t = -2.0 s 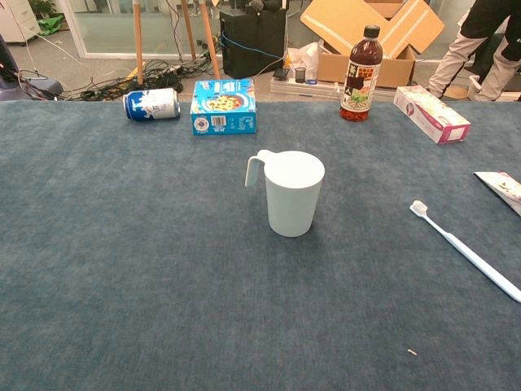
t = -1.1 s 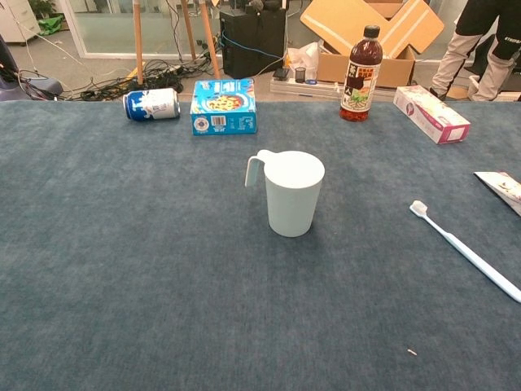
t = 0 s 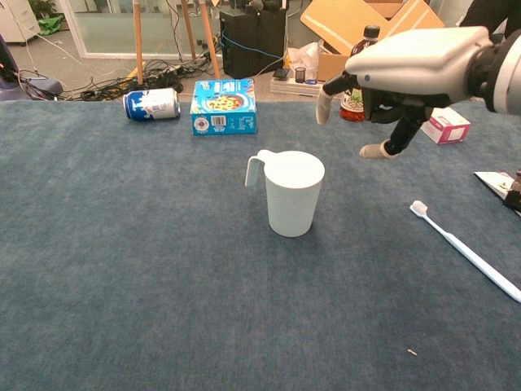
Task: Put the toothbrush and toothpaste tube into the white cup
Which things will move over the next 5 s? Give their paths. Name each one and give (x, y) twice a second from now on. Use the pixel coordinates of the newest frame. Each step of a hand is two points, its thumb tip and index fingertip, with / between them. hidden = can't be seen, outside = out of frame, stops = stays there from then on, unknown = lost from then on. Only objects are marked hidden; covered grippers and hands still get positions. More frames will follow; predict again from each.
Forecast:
white cup with handle: (291, 192) (291, 192) (291, 192) (294, 190) (294, 179) (316, 174) (364, 188) (414, 204) (434, 220) (433, 222) (430, 228)
five-fingered robot hand: (362, 152)/(322, 122) (340, 189)/(302, 160) (317, 200)/(283, 173) (309, 206)/(289, 181) (307, 201)/(296, 177) (331, 197)/(322, 171) (380, 208)/(371, 178) (432, 222)/(417, 191) (452, 237)/(434, 208) (460, 239)/(436, 211) (467, 247)/(423, 217)

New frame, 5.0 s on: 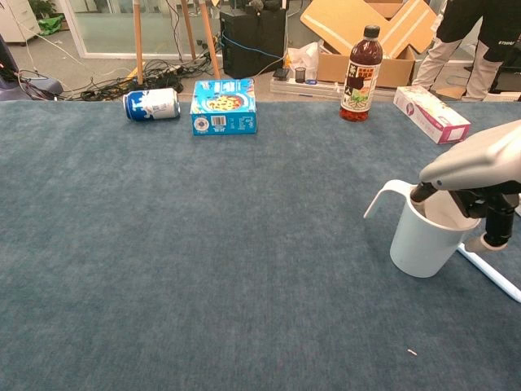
light blue toothbrush: (470, 254) (470, 254) (470, 254) (470, 254) (470, 254) (470, 254) (470, 254) (470, 254) (468, 246) (474, 238) (475, 236)
five-fingered robot hand: (467, 247)/(423, 217) (470, 226)/(414, 202) (493, 190)/(408, 148) (518, 187)/(519, 134) outside (519, 310)/(513, 266) (519, 314)/(492, 277) (519, 314)/(479, 280) (519, 297)/(492, 267) (519, 264)/(508, 231) (519, 235)/(502, 208)

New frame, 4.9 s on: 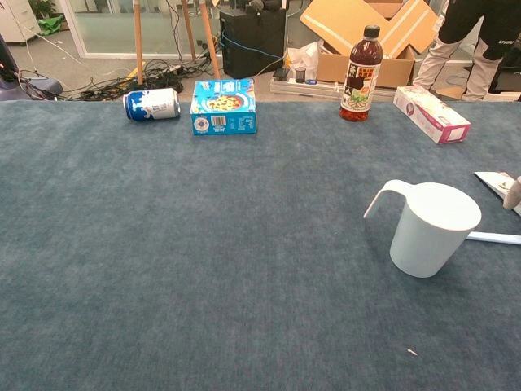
light blue toothbrush: (475, 236) (475, 236) (475, 236) (475, 236) (475, 236) (475, 236) (476, 235) (482, 221) (493, 195) (503, 175) (513, 165)
five-fingered robot hand: (519, 236)/(506, 207) (512, 231)/(487, 212) (505, 241)/(486, 226) (505, 244)/(489, 229) (503, 245)/(490, 232) (500, 245)/(492, 233) (501, 243)/(495, 231) (505, 227)/(498, 216) (514, 204)/(506, 193) outside outside

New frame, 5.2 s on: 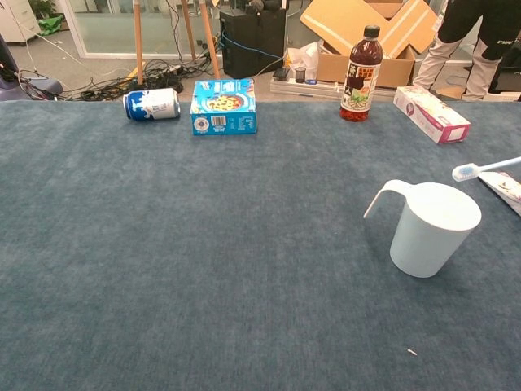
white cup with handle: (430, 228) (430, 228) (430, 228) (425, 227) (415, 228) (409, 229) stops
light blue toothbrush: (518, 160) (511, 182) (491, 189) (475, 191) (462, 193) (449, 196) stops
five-fingered robot hand: outside outside (519, 191)/(519, 169) (511, 183)/(503, 173) (493, 185)/(483, 176) (478, 187)/(441, 166) (459, 173)/(410, 139) (493, 112)/(443, 68) outside outside outside

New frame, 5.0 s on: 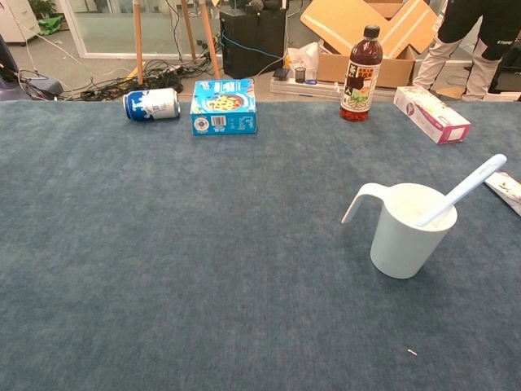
toothpaste tube: (517, 197) (513, 198) (495, 201) (472, 197) (458, 194) (462, 195) stops
five-fingered robot hand: outside outside (519, 262)/(508, 214) (519, 250)/(493, 204) (519, 247)/(510, 198) (519, 252)/(496, 208) (509, 256)/(475, 215) (489, 254)/(458, 213) (468, 248)/(440, 208) (510, 202)/(466, 169) (501, 187)/(460, 142)

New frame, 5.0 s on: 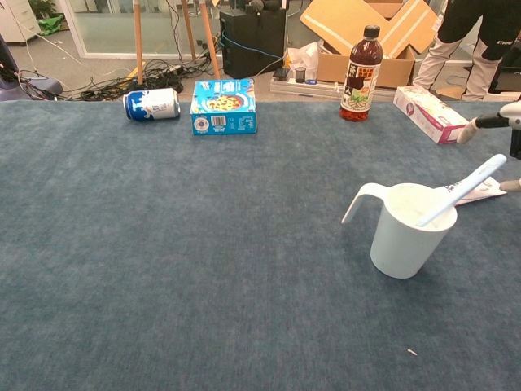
toothpaste tube: (463, 193) (464, 193) (464, 193) (464, 193) (464, 193) (466, 194) (470, 192) (472, 176) (467, 144) (473, 95) (445, 59)
five-fingered robot hand: (501, 187)/(460, 142) (470, 197)/(438, 163) (468, 193)/(442, 164) (472, 193)/(449, 167) (459, 201)/(441, 179) (451, 205)/(443, 187) (454, 200)/(452, 185) (460, 179)/(459, 162) (465, 144)/(466, 122) (475, 96)/(475, 72) (457, 55)/(458, 31)

